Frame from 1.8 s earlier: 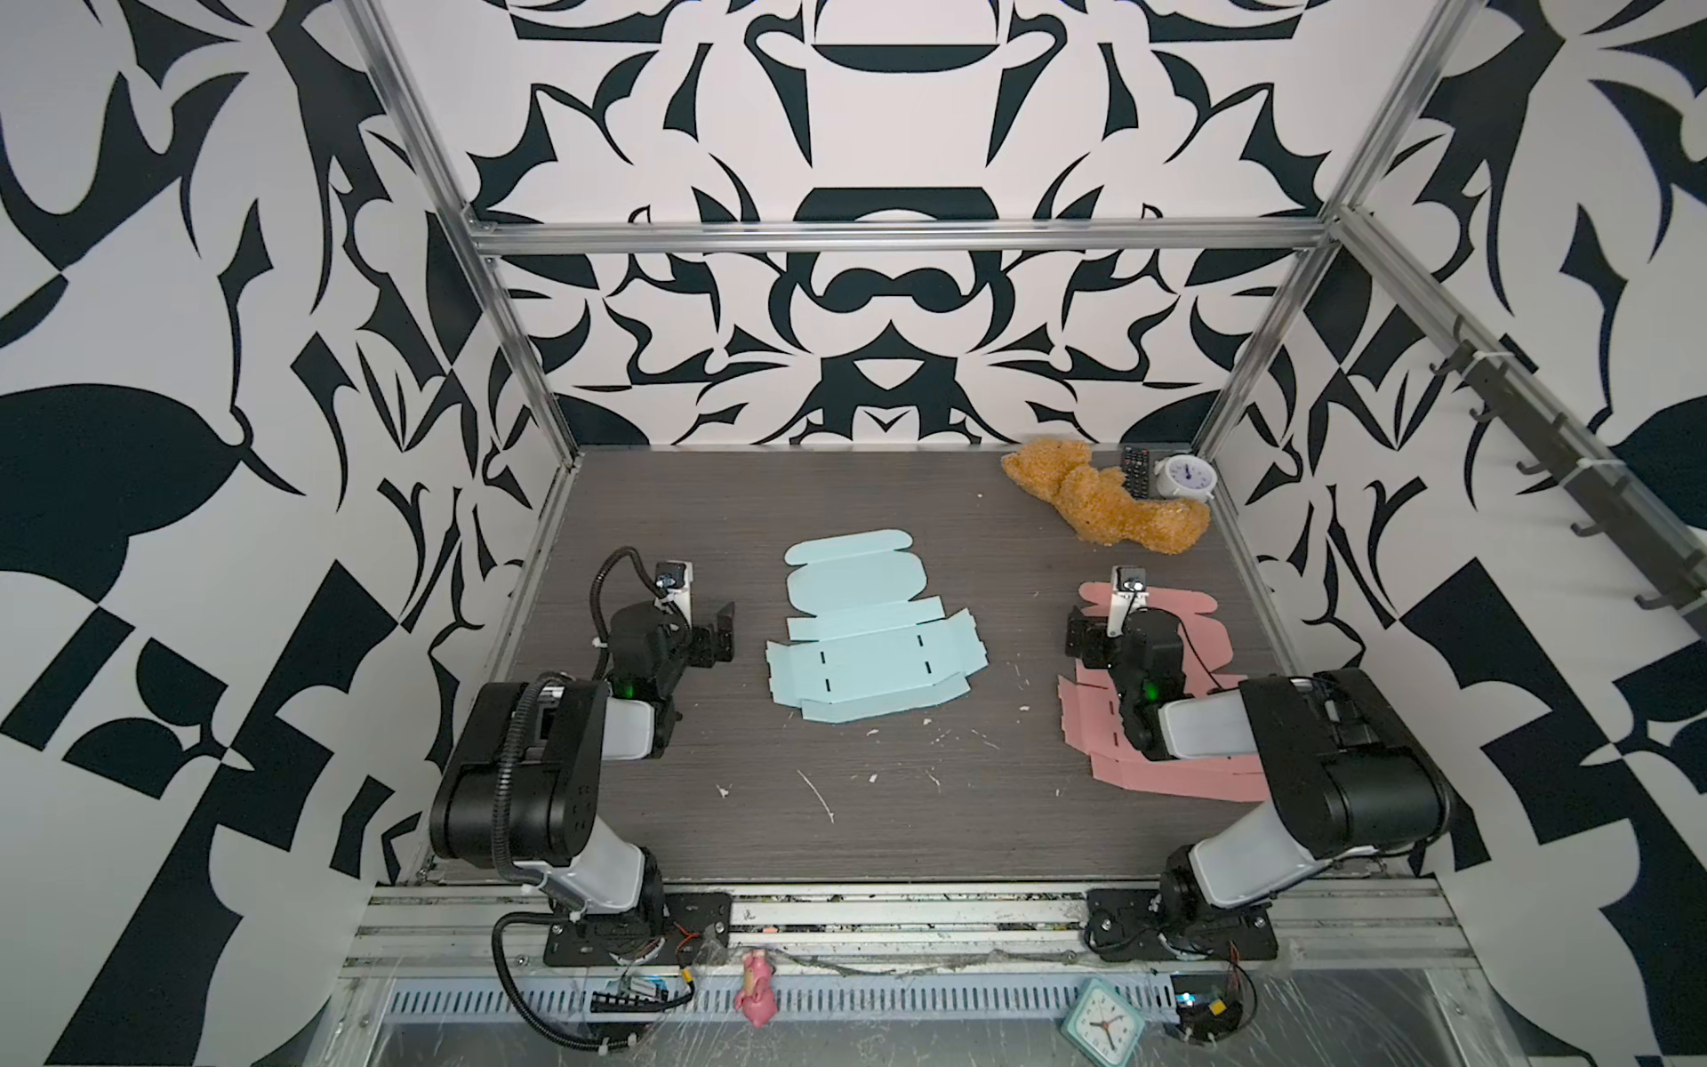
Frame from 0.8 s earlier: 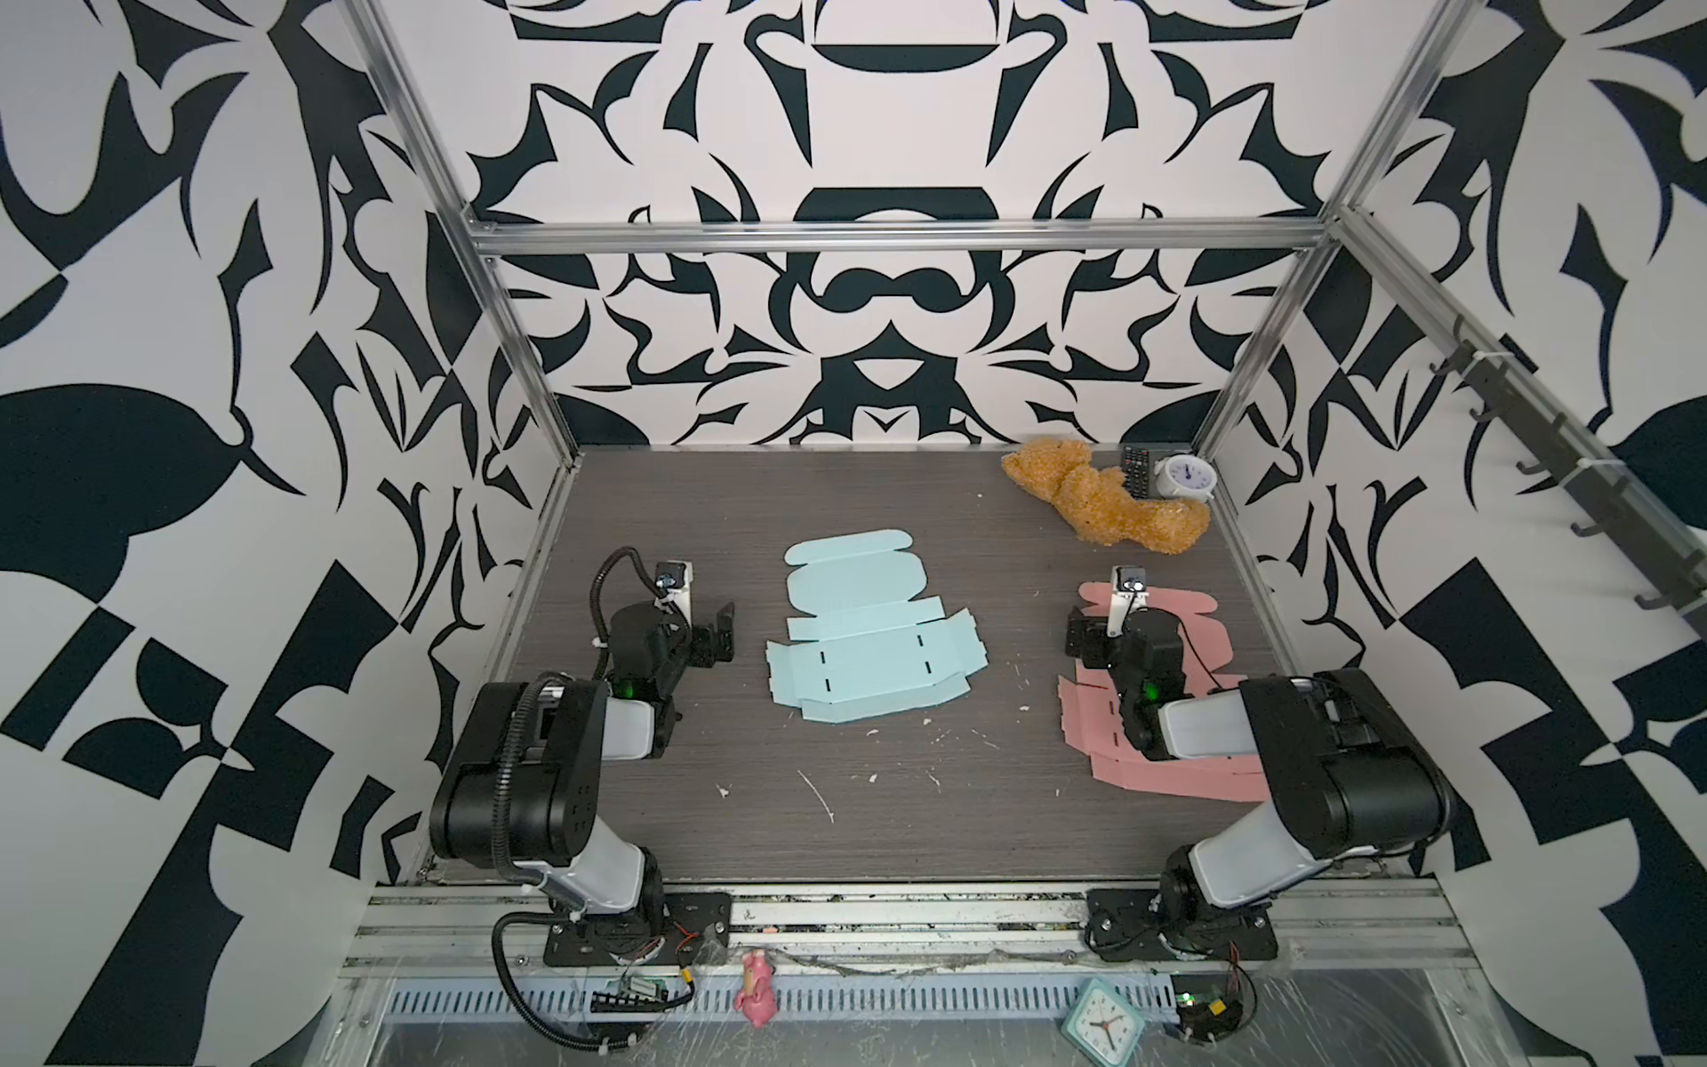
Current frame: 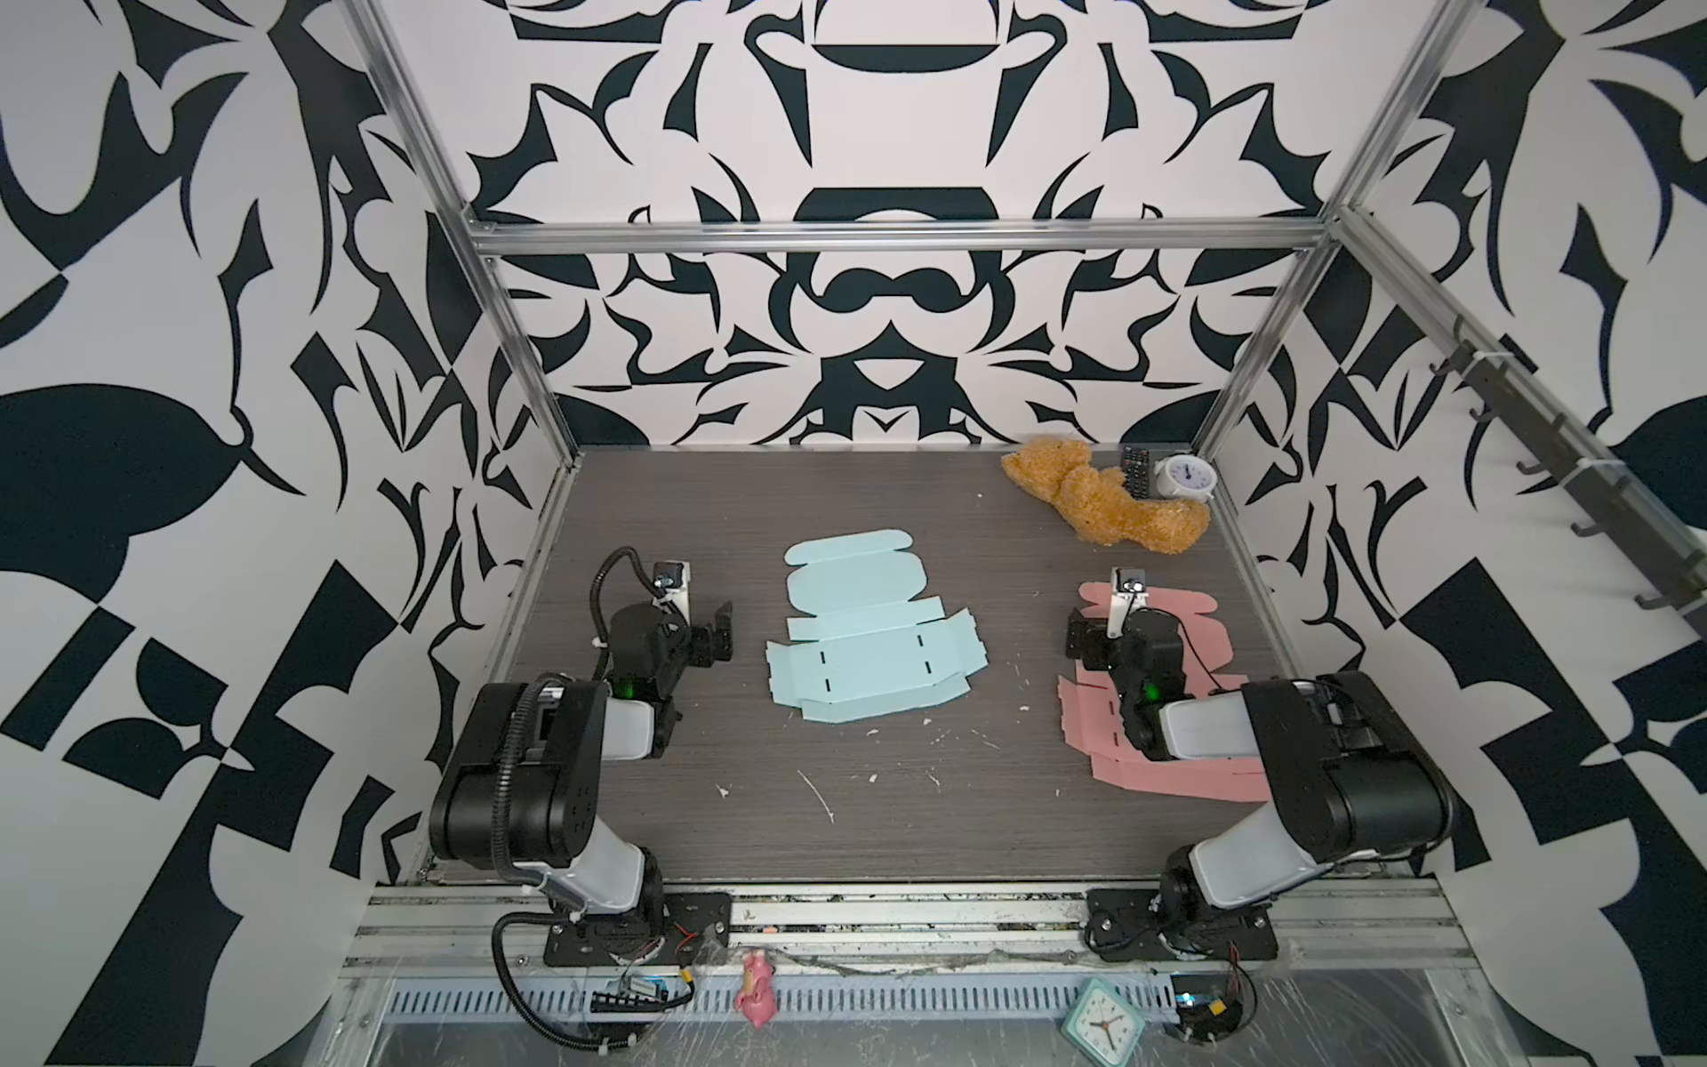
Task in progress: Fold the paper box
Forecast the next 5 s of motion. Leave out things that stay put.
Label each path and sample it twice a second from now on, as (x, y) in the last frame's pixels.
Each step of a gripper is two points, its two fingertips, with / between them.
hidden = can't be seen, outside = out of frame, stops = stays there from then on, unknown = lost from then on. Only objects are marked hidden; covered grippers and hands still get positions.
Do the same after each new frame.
robot's left gripper: (664, 600)/(726, 604) (656, 588)/(721, 592) (676, 581)/(735, 568) (767, 636)/(814, 616) (755, 665)/(807, 644) (756, 679)/(789, 664) (770, 678)/(783, 671) (776, 676)/(782, 673) (777, 694)/(782, 691) (789, 717)/(796, 714) (788, 739)/(812, 727)
robot's right gripper: (1076, 612)/(1143, 613) (1083, 604)/(1152, 605) (1073, 589)/(1145, 589) (1038, 637)/(1109, 636) (995, 694)/(1057, 690) (965, 705)/(1019, 700) (952, 703)/(1000, 698) (945, 689)/(983, 686) (943, 676)/(964, 674) (932, 656)/(952, 653) (927, 640)/(958, 636)

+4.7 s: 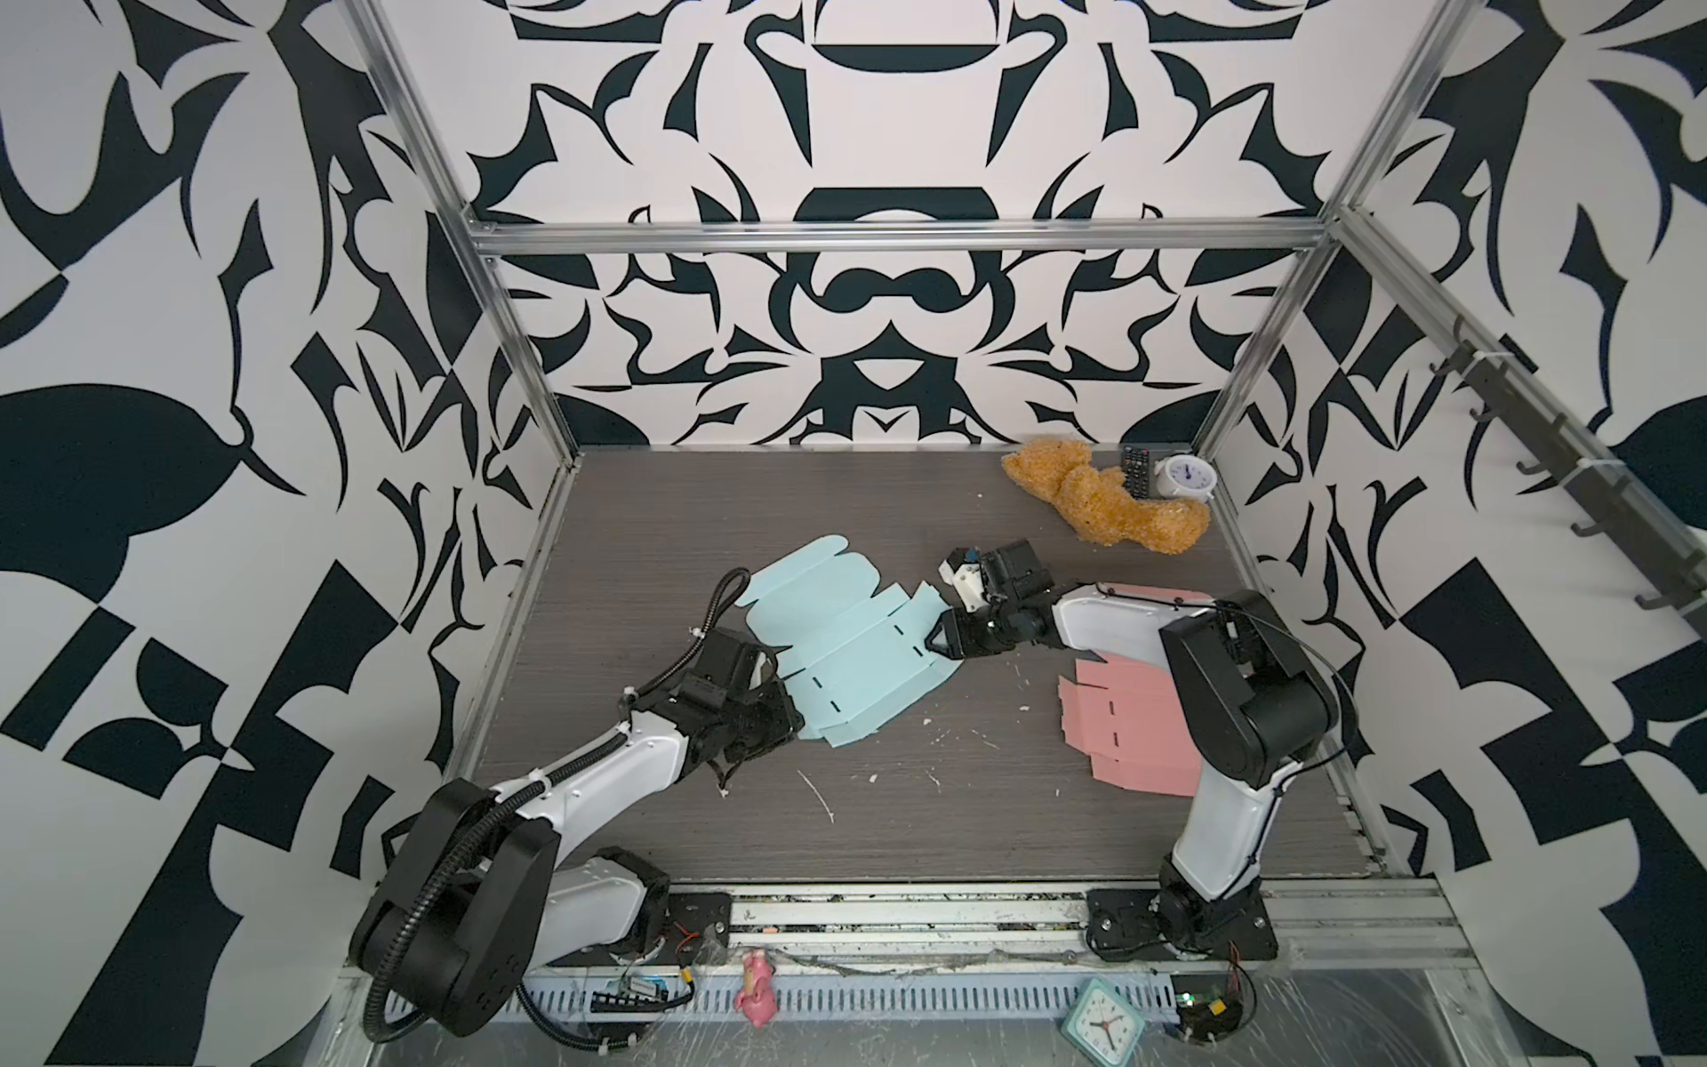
light blue paper box blank: (845, 640) (845, 640) (845, 640) (845, 640) (845, 640) (845, 640) (845, 642) (857, 657) (872, 662) stops
robot's left gripper: (795, 726)/(804, 721) (779, 736)/(808, 723) (769, 677)/(805, 666) (770, 677)/(812, 669) (767, 686)/(810, 678) (770, 680)/(813, 675) (771, 686)/(814, 682) (801, 721)/(841, 717) (864, 746)/(905, 745) (864, 752)/(904, 752) (842, 734)/(881, 731)
robot's right gripper: (927, 643)/(948, 641) (934, 642)/(971, 636) (948, 688)/(992, 684) (927, 704)/(978, 701) (924, 704)/(976, 702) (924, 704)/(976, 702) (925, 704)/(977, 702) (927, 705)/(977, 702) (945, 688)/(993, 688) (949, 682)/(993, 683) (948, 673)/(981, 676)

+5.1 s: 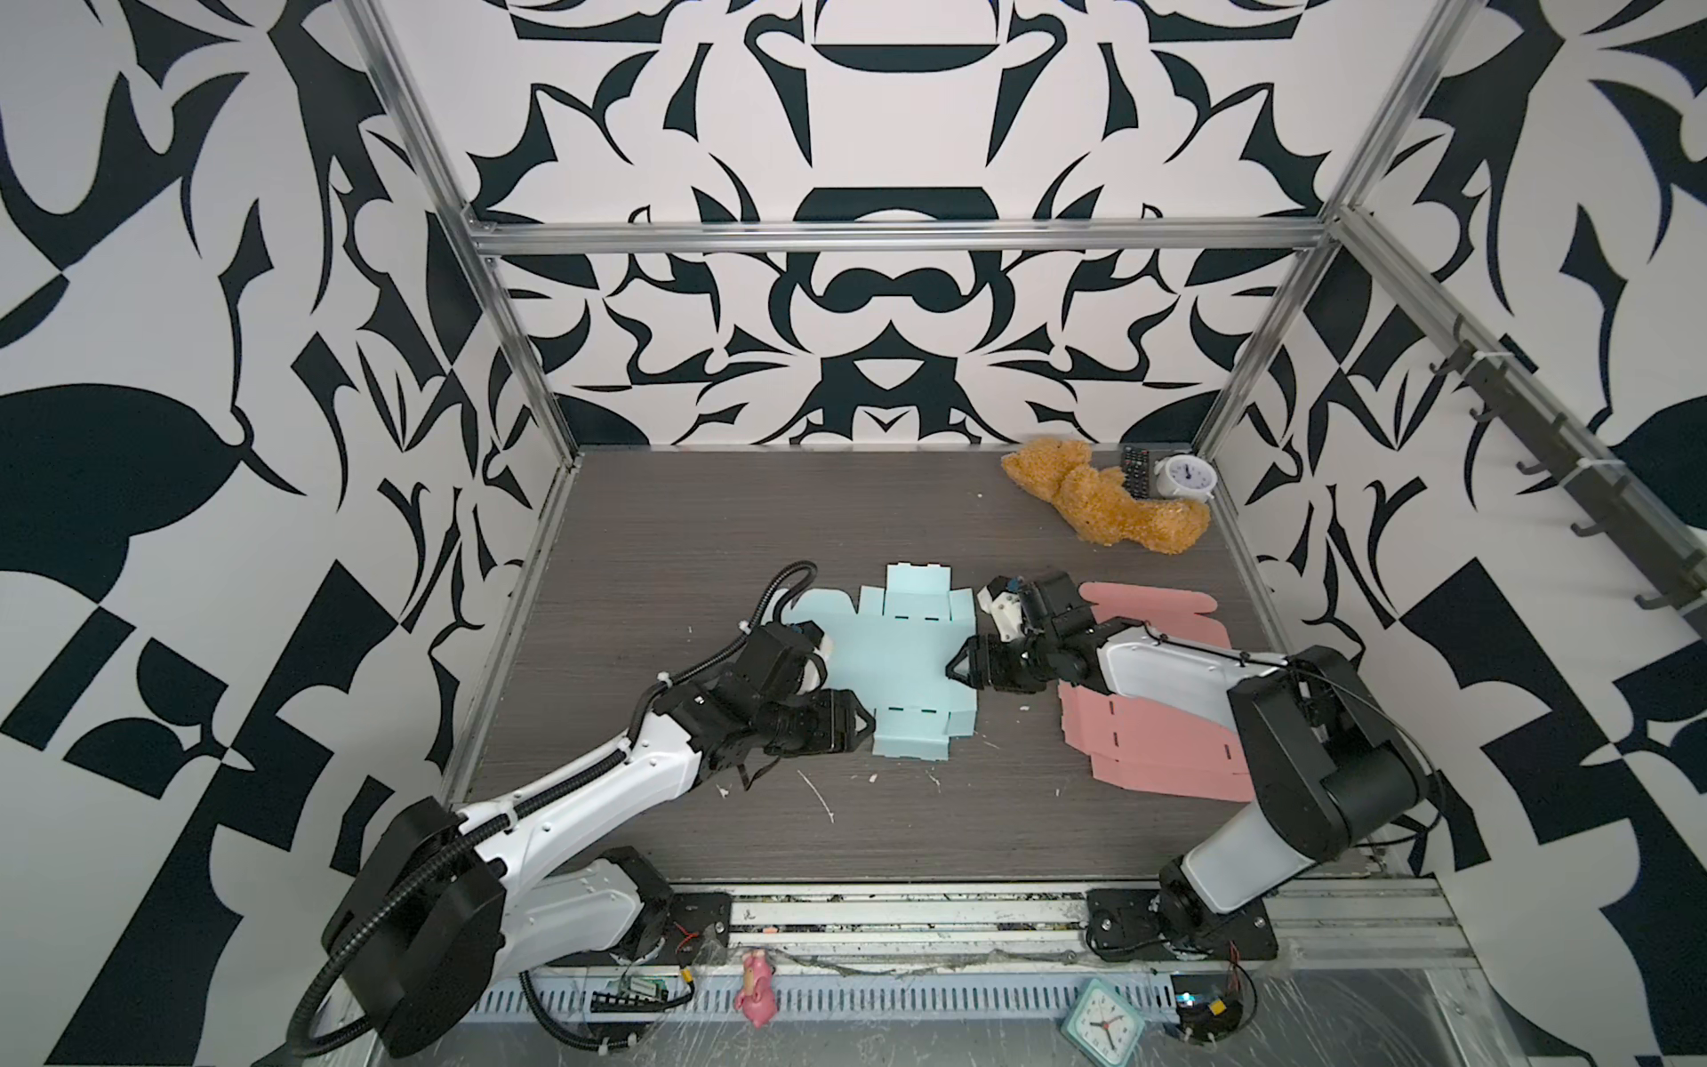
light blue paper box blank: (878, 662) (878, 662) (874, 662) (870, 668) (871, 686) (875, 688) (874, 688) (872, 688) (872, 689) (883, 704) (884, 703)
robot's left gripper: (834, 729)/(872, 725) (837, 712)/(872, 708) (841, 711)/(875, 706) (823, 707)/(855, 699) (813, 704)/(845, 697) (811, 708)/(843, 702) (820, 693)/(849, 687) (823, 684)/(852, 678) stops

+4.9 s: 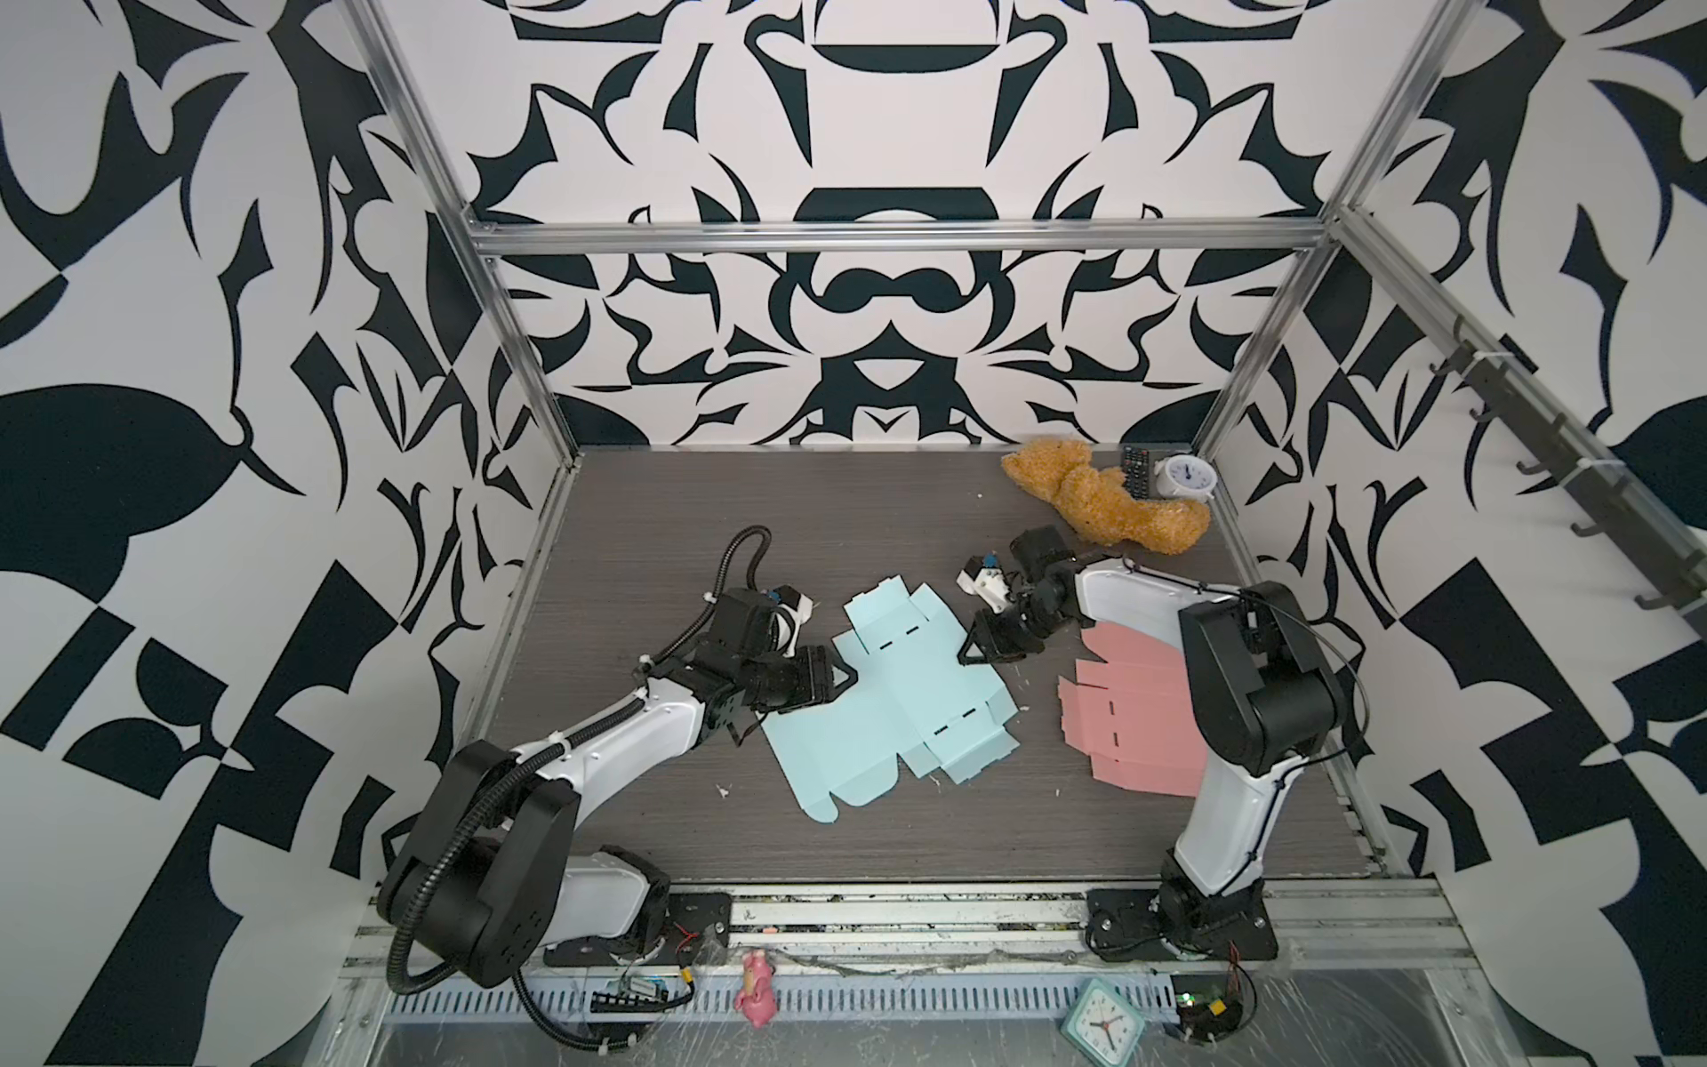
light blue paper box blank: (886, 702) (876, 707) (871, 719) (870, 726) (870, 726) (871, 727) (874, 730) (875, 731) (881, 734) stops
robot's left gripper: (828, 683)/(855, 676) (861, 635)/(868, 633) (879, 611)/(880, 610) (885, 588)/(886, 588) (891, 601)/(892, 600) (892, 604)/(893, 604) (892, 618)/(893, 618) (903, 627)/(904, 627) (885, 636)/(886, 636) (808, 648)/(809, 647) (811, 666)/(812, 665)

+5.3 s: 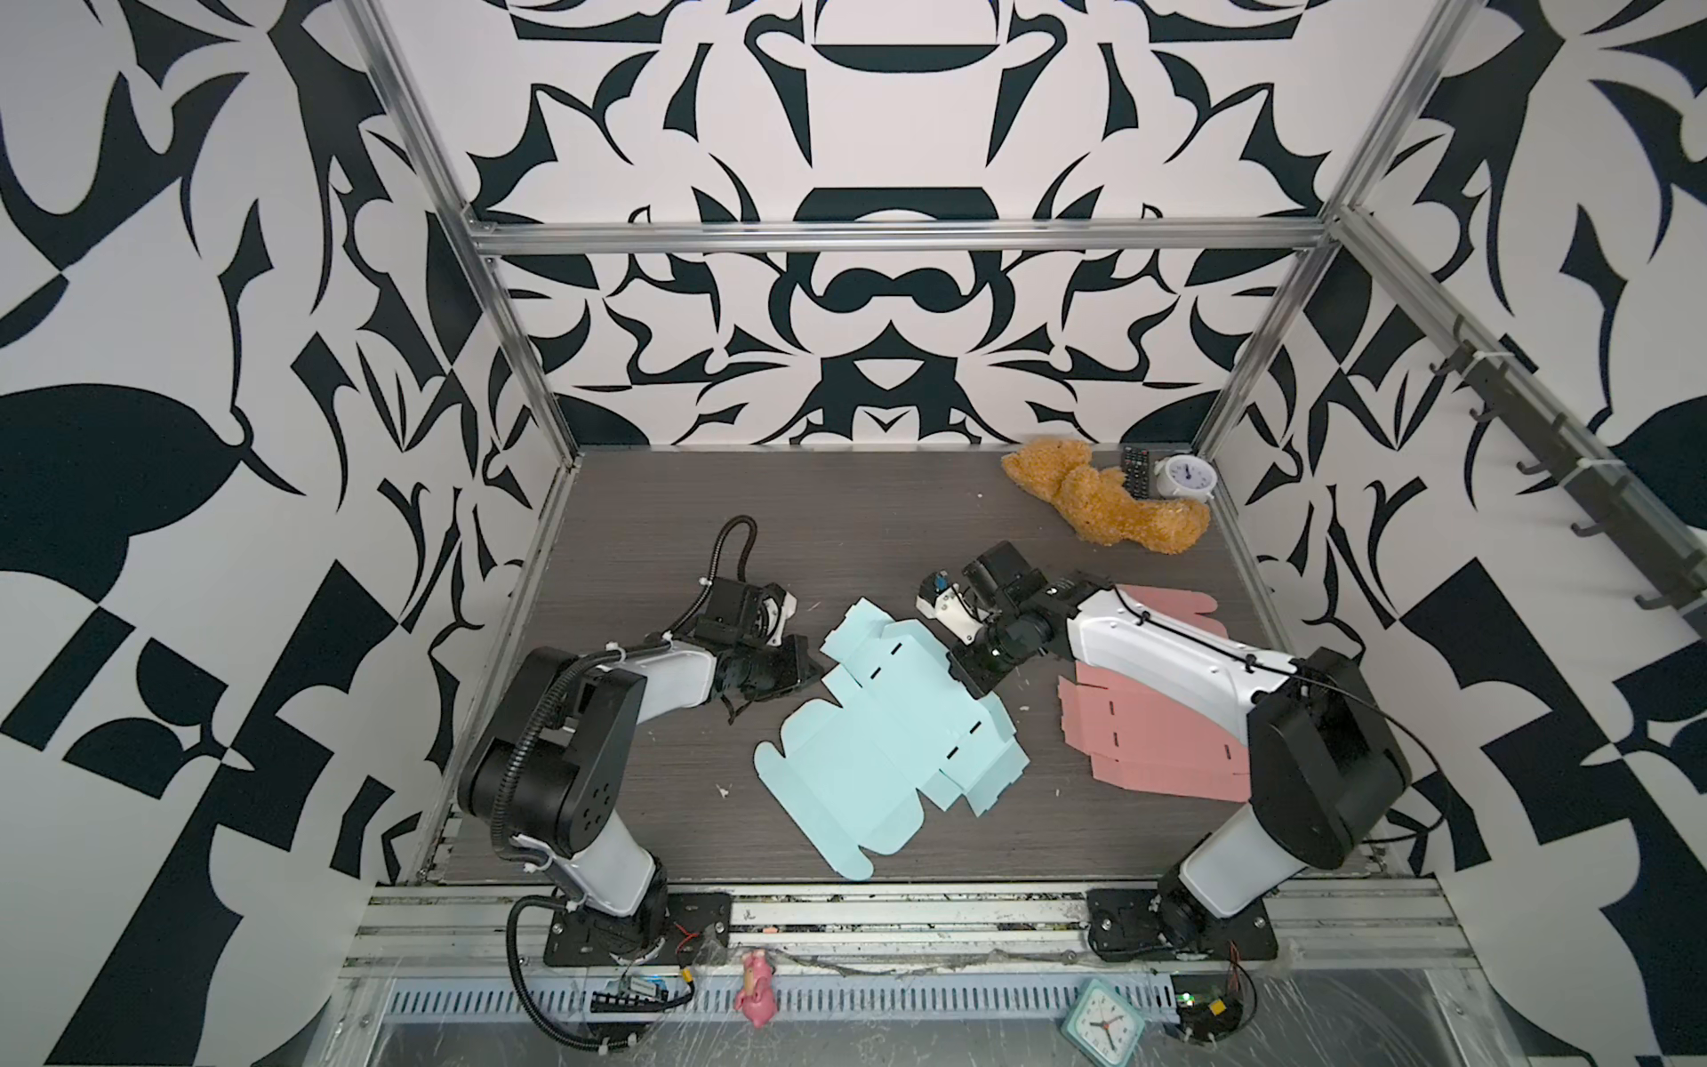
robot's left gripper: (822, 674)/(823, 674) (834, 684)/(835, 684) (851, 694)/(852, 694) (841, 671)/(842, 671) (808, 645)/(808, 645) (780, 618)/(786, 615) (799, 635)/(806, 632) (813, 656)/(820, 653) (817, 686)/(827, 683) (808, 702)/(825, 700) (811, 717)/(835, 721)
robot's right gripper: (952, 675)/(953, 674) (953, 672)/(954, 671) (949, 668)/(951, 667) (943, 650)/(944, 648) (928, 648)/(928, 645) (917, 646)/(917, 644) (907, 646)/(907, 644) (905, 644)/(905, 642) (903, 650)/(902, 648) stops

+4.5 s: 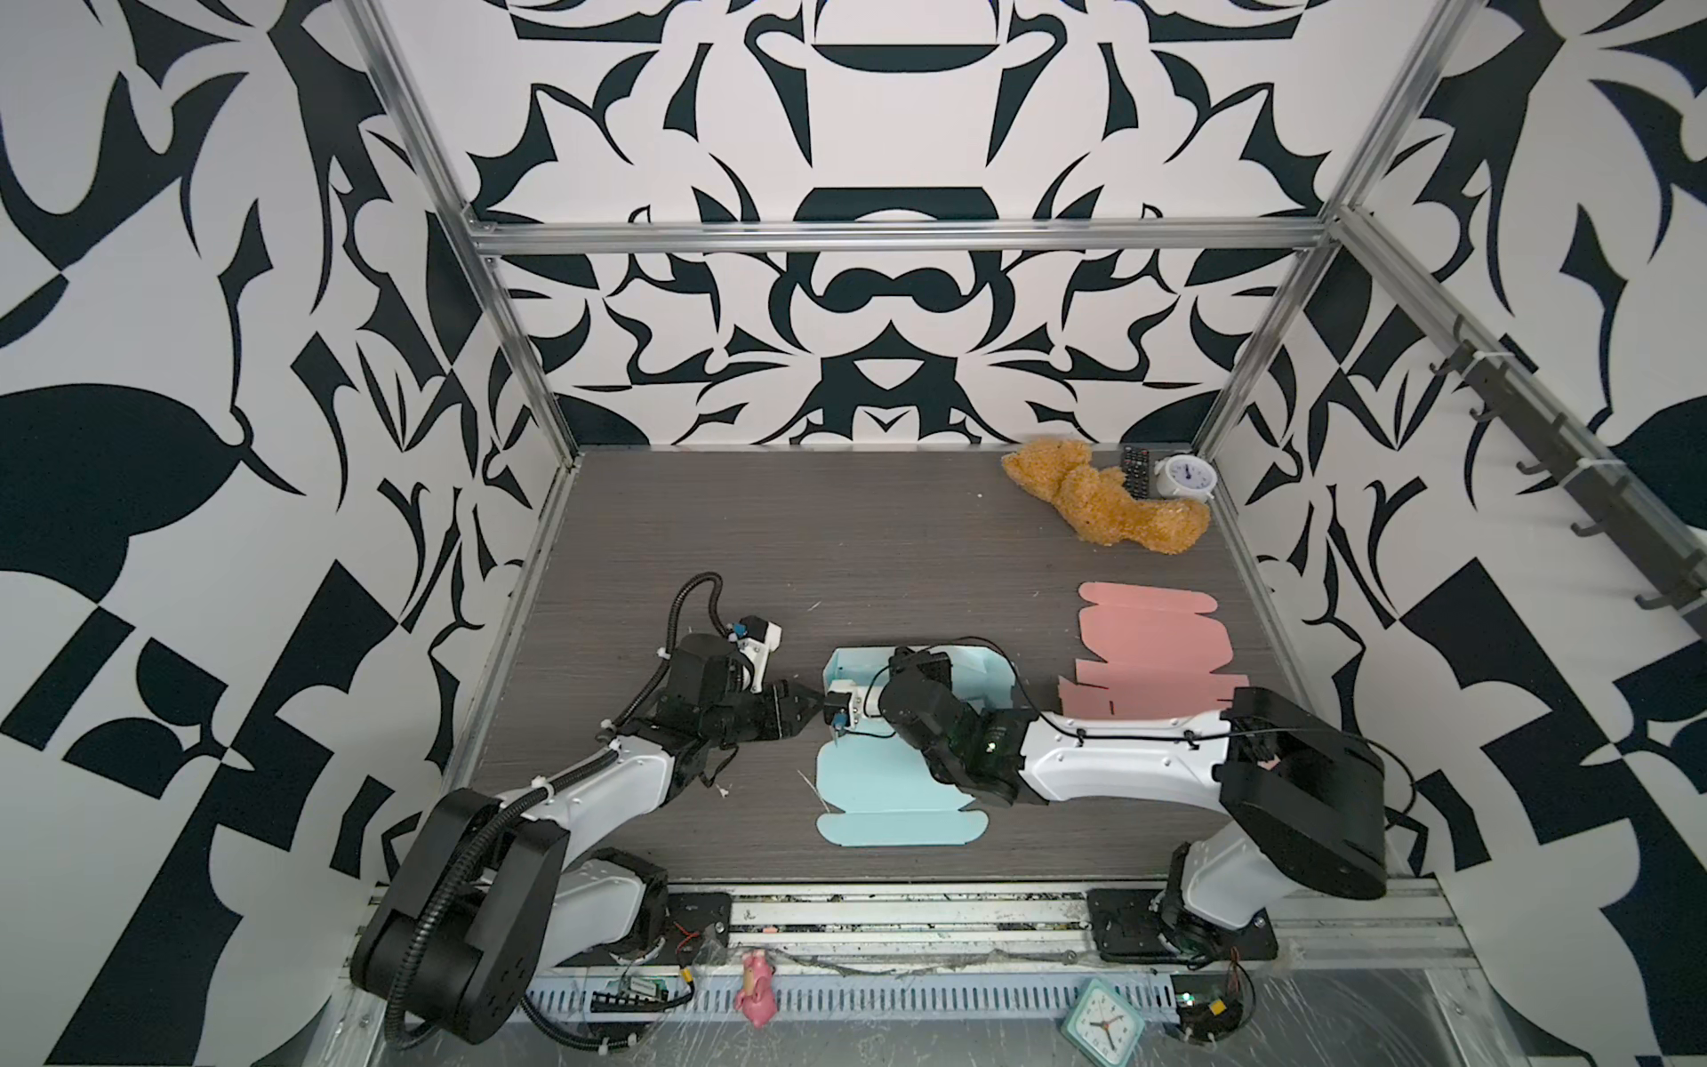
light blue paper box blank: (909, 744) (909, 746) (908, 747) (901, 749) (889, 755) (883, 760) (883, 760) (884, 760) (884, 761) (878, 766) (866, 771)
robot's right gripper: (900, 653)/(900, 651) (898, 658)/(897, 656) (892, 663)/(892, 661) (891, 665)/(890, 662) (890, 681)/(888, 671) (882, 699)/(890, 656) (857, 688)/(894, 619) (864, 640)/(912, 612) (863, 661)/(897, 645) (856, 679)/(879, 671) (851, 688)/(869, 686)

